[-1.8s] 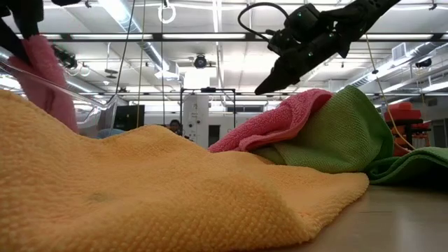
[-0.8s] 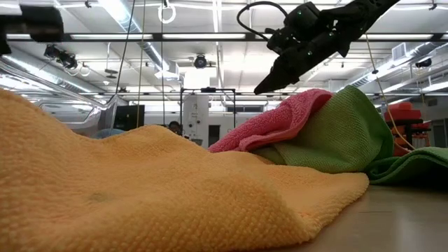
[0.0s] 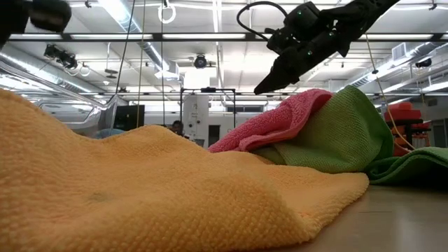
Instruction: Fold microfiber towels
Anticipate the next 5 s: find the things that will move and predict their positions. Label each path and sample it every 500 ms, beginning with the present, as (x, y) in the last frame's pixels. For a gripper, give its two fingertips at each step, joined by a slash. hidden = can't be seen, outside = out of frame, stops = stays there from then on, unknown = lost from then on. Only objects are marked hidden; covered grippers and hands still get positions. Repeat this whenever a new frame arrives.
clear plastic bin: (48, 116) (48, 116) (48, 116) (59, 112) (66, 109) (67, 109) (69, 109) (68, 109) (65, 108) stops
robot's left gripper: outside (45, 73)/(23, 67) (20, 146)/outside (62, 171)/(46, 174) (72, 109)/(63, 108) (42, 111)/outside (67, 165)/(40, 165) (2, 123)/outside (18, 132)/outside (32, 106)/outside (54, 107)/(27, 99)
robot's right gripper: (255, 91)/(255, 93) (253, 87)/(252, 88) (253, 88)/(252, 89) (253, 88)/(251, 89) (251, 85)/(250, 87) (250, 83)/(248, 84) (249, 78)/(246, 80) stops

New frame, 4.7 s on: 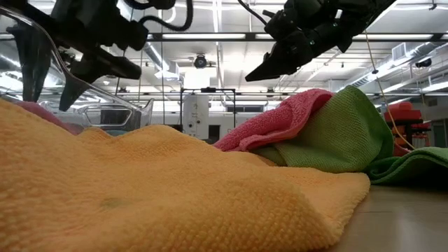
folded pink towel: (41, 130) (41, 132) (45, 141) (46, 139) (47, 138) (48, 137) (48, 137) (49, 137) stops
clear plastic bin: (63, 106) (63, 106) (64, 106) (66, 106) (69, 106) (69, 106) (69, 106) (70, 107) (71, 110) stops
robot's left gripper: (58, 109)/(28, 100) (39, 110)/(11, 101) (29, 131)/(2, 125) (42, 148)/(19, 146) (77, 109)/(59, 105) (132, 113)/(108, 108) (121, 113)/(102, 109) (125, 144)/(106, 145) (108, 156)/(88, 156) (114, 144)/(88, 145) (111, 156)/(86, 157)

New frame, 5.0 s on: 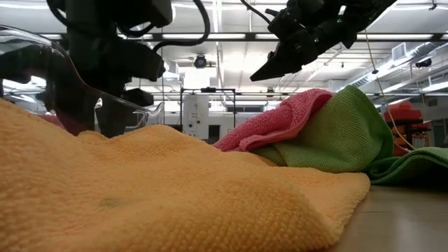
folded pink towel: (52, 139) (53, 141) (55, 140) (57, 141) (60, 142) stops
robot's left gripper: (111, 156)/(86, 157) (98, 173)/(78, 175) (105, 155)/(103, 155) (136, 135)/(135, 135) (138, 137)/(127, 140) (98, 125)/(81, 123) (114, 85)/(102, 81) (132, 81)/(126, 80) (177, 82)/(176, 82) (207, 67)/(206, 67) (217, 74)/(217, 74)
robot's right gripper: (254, 77)/(251, 79) (254, 77)/(251, 79) (254, 77)/(252, 80) (255, 78)/(252, 80) (255, 78)/(252, 80) (254, 77)/(252, 80) (256, 80)/(253, 82) (253, 78)/(250, 82) (256, 71)/(251, 76) (266, 80)/(264, 85) (283, 84)/(281, 89)

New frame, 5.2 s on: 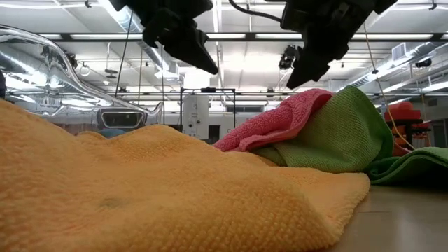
pink microfiber towel: (279, 126) (279, 126) (279, 126) (279, 126) (278, 122) (272, 118) (265, 127) (264, 134) (263, 135) stops
green microfiber towel: (336, 137) (336, 137) (336, 137) (336, 137) (336, 137) (336, 136) (335, 135) (344, 136) (352, 139) stops
robot's left gripper: (217, 73)/(217, 73) (216, 74)/(216, 74) (218, 72)/(218, 72) (211, 64)/(210, 64) (205, 70)/(204, 69) (201, 53)/(200, 53) (195, 60)/(194, 59) (188, 65)/(187, 65) stops
robot's right gripper: (293, 82)/(291, 87) (360, 73)/(350, 80) (310, 77)/(298, 85) (280, 111)/(267, 111) (282, 120)/(281, 120) (266, 83)/(265, 83) (265, 111)/(265, 111) (267, 116)/(267, 115) (262, 116)/(262, 116) (253, 123)/(253, 123) (253, 123)/(253, 123)

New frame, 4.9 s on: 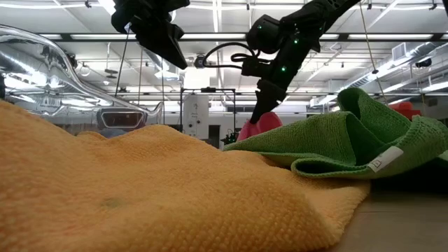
robot's right gripper: (253, 123)/(253, 123) (254, 123)/(254, 122) (258, 127)/(259, 126) (260, 145)/(260, 142) (263, 154)/(263, 151) (262, 154)/(263, 152) (265, 165)/(265, 162) (265, 164)/(266, 163) (265, 163)/(266, 163) (266, 163)/(268, 163) (258, 156)/(260, 156)

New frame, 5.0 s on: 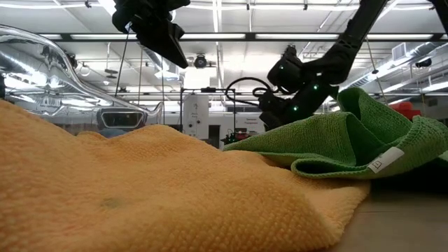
robot's right gripper: (258, 156)/(260, 156) (263, 159)/(264, 159) (265, 161)/(266, 161) (268, 163)/(269, 163) (266, 162)/(266, 162) (251, 142)/(251, 142) (246, 129)/(246, 129) (232, 125)/(232, 125) (207, 146)/(207, 146) (188, 150)/(189, 150) (192, 160)/(193, 160)

